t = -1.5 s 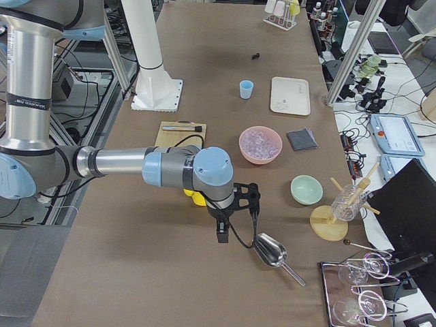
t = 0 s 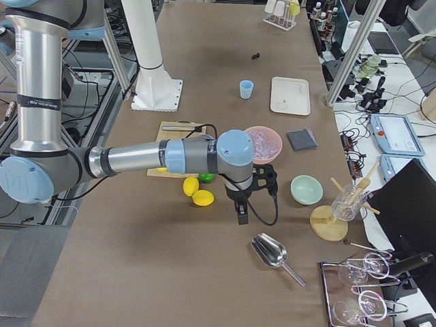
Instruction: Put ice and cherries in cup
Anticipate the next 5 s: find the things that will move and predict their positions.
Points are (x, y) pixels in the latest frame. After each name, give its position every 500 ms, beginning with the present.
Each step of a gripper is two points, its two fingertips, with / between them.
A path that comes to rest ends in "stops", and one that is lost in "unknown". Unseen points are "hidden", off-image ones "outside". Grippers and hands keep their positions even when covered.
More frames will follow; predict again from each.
clear ice cube: (269, 151) (269, 151) (269, 151) (269, 151) (269, 151) (269, 151) (269, 151) (269, 151) (271, 147) (273, 143) (267, 127)
robot's right gripper: (240, 194)/(244, 219) (265, 145)/(271, 162) (259, 134)/(266, 148) (260, 136)/(269, 148) (262, 138)/(271, 150) (260, 138)/(269, 149) (259, 140)/(268, 151) (257, 143)/(266, 154) (258, 145)/(264, 153) (261, 141)/(266, 148) (266, 116)/(269, 123)

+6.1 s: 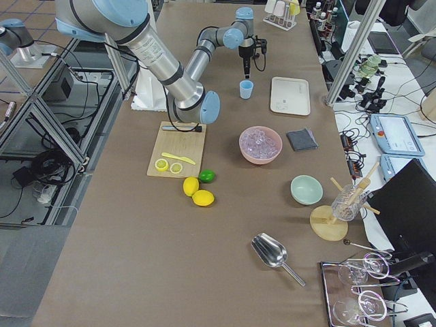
robot's right gripper: (247, 73)/(247, 78) (247, 73)/(247, 78) (246, 73)/(246, 80) (248, 73)/(248, 83) (259, 101)/(264, 113) (262, 127)/(268, 139) (261, 135)/(265, 146) (263, 138)/(266, 147) (261, 138)/(264, 146) (258, 139)/(260, 147) (256, 140)/(257, 145)

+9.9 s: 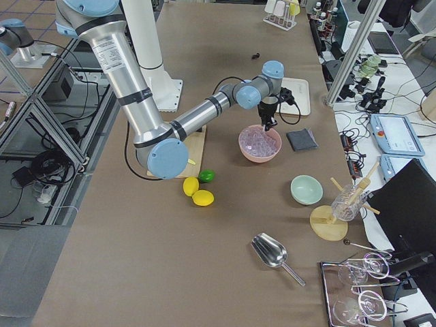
clear ice cube: (268, 130) (265, 111) (260, 94) (254, 81) (251, 75) (249, 83) hidden hidden hidden hidden hidden
robot's left gripper: outside outside outside outside outside outside outside outside outside outside/(263, 1) (257, 23)/(255, 29)
robot's right gripper: (264, 126)/(267, 130) (265, 112)/(267, 116) (257, 86)/(258, 89) (252, 78)/(253, 81) (250, 71)/(250, 74) (249, 72)/(249, 75) (246, 67)/(248, 77) (256, 88)/(259, 100) (261, 146)/(265, 163) (252, 174)/(256, 195) (252, 175)/(256, 196)

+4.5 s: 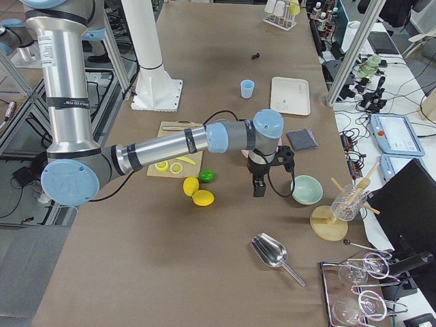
dark cherries: (255, 56) (255, 56) (255, 56) (255, 56) (255, 56) (255, 58) (255, 65) (255, 71) (253, 76) (250, 78) hidden
robot's left gripper: outside/(263, 3) (256, 25)/(254, 31) (256, 45)/(253, 52) (259, 52)/(256, 58) (258, 55)/(256, 59) (258, 56)/(257, 58) (264, 54)/(263, 56) (260, 66)/(261, 68) (254, 75)/(254, 77) (251, 75)/(252, 77) (249, 69)/(251, 76)

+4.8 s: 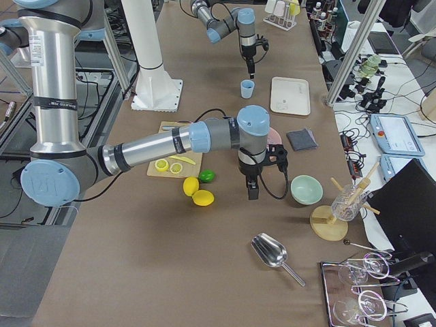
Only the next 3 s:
robot's left gripper: (250, 73)/(251, 78) (255, 54)/(257, 61) (266, 20)/(267, 25) outside/(260, 4) outside/(249, 1) stops

